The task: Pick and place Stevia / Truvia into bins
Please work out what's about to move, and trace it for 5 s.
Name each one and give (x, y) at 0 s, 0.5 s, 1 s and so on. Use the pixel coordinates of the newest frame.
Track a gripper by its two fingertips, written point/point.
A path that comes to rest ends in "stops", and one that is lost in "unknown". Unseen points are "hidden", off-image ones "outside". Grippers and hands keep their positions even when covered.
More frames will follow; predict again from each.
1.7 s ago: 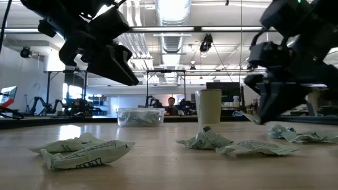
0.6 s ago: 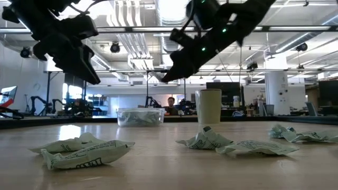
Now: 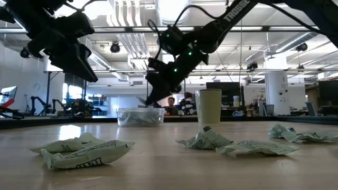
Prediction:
crumpled sweetener packet: (145, 102) (146, 108) (146, 112) stops
crumpled sweetener packet: (101, 141) (101, 141) (101, 141) (101, 141) (101, 141) (101, 141) (101, 141) (101, 141) (106, 142) (114, 139) (132, 117)
robot's left gripper: (95, 79)/(93, 79) (95, 79)/(93, 79) (96, 79)/(93, 79) (100, 79)/(97, 78) (109, 86)/(104, 83) (130, 107)/(122, 105) (133, 115)/(122, 117) (119, 121)/(105, 122) (119, 144)/(104, 147) (119, 146)/(114, 147) (139, 119)/(138, 120)
robot's right gripper: (148, 104)/(148, 104) (152, 108)/(152, 108) (148, 100)/(151, 100) (169, 64)/(169, 65) (218, 74)/(214, 76) (242, 92)/(239, 93) (242, 86)/(240, 87) (243, 89)/(240, 90) stops

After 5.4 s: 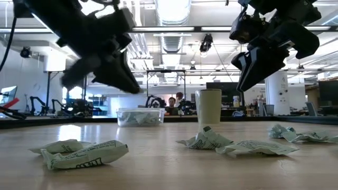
crumpled sweetener packet: (137, 91) (139, 91) (137, 99) (134, 108) (134, 112) stops
robot's left gripper: (137, 90)/(137, 91) (137, 90)/(137, 91) (138, 99)/(138, 99) (136, 100)/(136, 100) (134, 99)/(136, 103) (134, 85)/(135, 88) (135, 76)/(135, 78) (133, 78)/(133, 80) (133, 78)/(133, 80) stops
robot's right gripper: (242, 90)/(240, 91) (241, 89)/(238, 89) (241, 89)/(238, 89) (241, 89)/(238, 89) (241, 89)/(238, 89) (259, 95)/(256, 96) (284, 93)/(278, 94) (283, 105)/(277, 106) (280, 122)/(267, 121) (285, 127)/(270, 126) (281, 135)/(271, 132)

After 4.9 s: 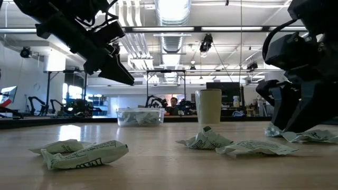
crumpled sweetener packet: (278, 130) (273, 128) (232, 100) (186, 74) (159, 83) (148, 99) (150, 105) (149, 112) stops
robot's left gripper: (132, 80)/(132, 82) (132, 80)/(132, 82) (132, 77)/(132, 79) (119, 67)/(119, 67) (112, 66)/(112, 66) (110, 67)/(109, 67) (110, 66)/(108, 66) (110, 66)/(108, 66) (108, 76)/(105, 75) (112, 88)/(107, 86) (101, 100)/(87, 99)
robot's right gripper: (285, 135)/(273, 133) (274, 133)/(272, 132) (231, 102)/(231, 102) (181, 71)/(181, 71) (153, 86)/(153, 86) (149, 102)/(149, 102) (150, 106)/(152, 105) (146, 100)/(149, 99) (150, 89)/(150, 90) (193, 62)/(188, 65) (235, 60)/(228, 64)

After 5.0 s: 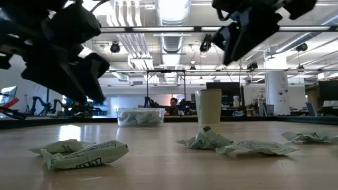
crumpled sweetener packet: (63, 147) (63, 147) (63, 147) (63, 147) (63, 147) (68, 145) (73, 142) (84, 135) (101, 120) (122, 90) (129, 94)
robot's left gripper: (101, 100)/(87, 99) (90, 96)/(61, 98) (87, 125)/(49, 136) (81, 127)/(40, 136) (73, 139)/(32, 149) (81, 138)/(46, 148) (81, 143)/(61, 148) (72, 146)/(72, 146) (104, 121)/(104, 121) (123, 86)/(123, 86) (135, 93)/(135, 93)
robot's right gripper: (235, 60)/(228, 64) (250, 69)/(244, 71) (252, 68)/(247, 71) (252, 69)/(247, 71) (252, 70)/(248, 72) (252, 70)/(248, 72) (252, 70)/(248, 72) (252, 70)/(248, 73) (254, 77)/(250, 79) (251, 74)/(247, 76) (251, 74)/(247, 76)

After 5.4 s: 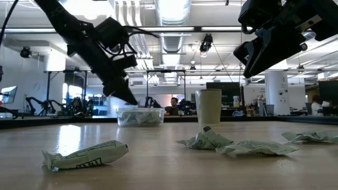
crumpled sweetener packet: (133, 103) (133, 109) (133, 113) stops
crumpled sweetener packet: (308, 137) (308, 137) (308, 137) (308, 137) (308, 137) (308, 136) (306, 136) (304, 135) (252, 98) (192, 66) (177, 75)
robot's left gripper: (135, 102)/(135, 102) (134, 106)/(134, 107) (136, 99)/(138, 101) (141, 91)/(138, 90) (140, 80)/(136, 78) (140, 81)/(135, 79) (139, 81)/(135, 79) (138, 83)/(134, 81) (138, 82)/(134, 80) (117, 80)/(111, 78) (107, 63)/(100, 59)
robot's right gripper: (251, 75)/(247, 76) (251, 75)/(247, 76) (252, 75)/(248, 77) (274, 94)/(269, 96) (307, 103)/(298, 105) (304, 128)/(293, 128) (313, 135)/(296, 134) (307, 137)/(305, 137) (248, 90)/(248, 90) (192, 67)/(192, 67) (178, 64)/(178, 64)

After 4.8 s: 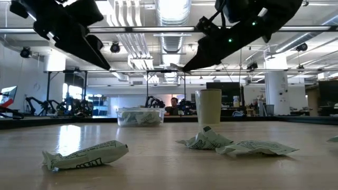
crumpled sweetener packet: (181, 69) (169, 86) (157, 102) (152, 110) stops
robot's left gripper: (108, 68)/(101, 64) (107, 64)/(100, 61) (105, 69)/(99, 65) (104, 69)/(98, 64) (104, 69)/(98, 64) (107, 74)/(100, 68) (104, 85)/(88, 78) (86, 98)/(35, 97) (88, 126)/(16, 139) (90, 124)/(17, 139) (98, 137)/(24, 162)
robot's right gripper: (183, 70)/(183, 70) (166, 80)/(166, 80) (159, 107)/(159, 107) (156, 108)/(156, 108) (153, 108)/(155, 107) (168, 76)/(169, 77) (231, 50)/(223, 56) (258, 60)/(248, 66) stops

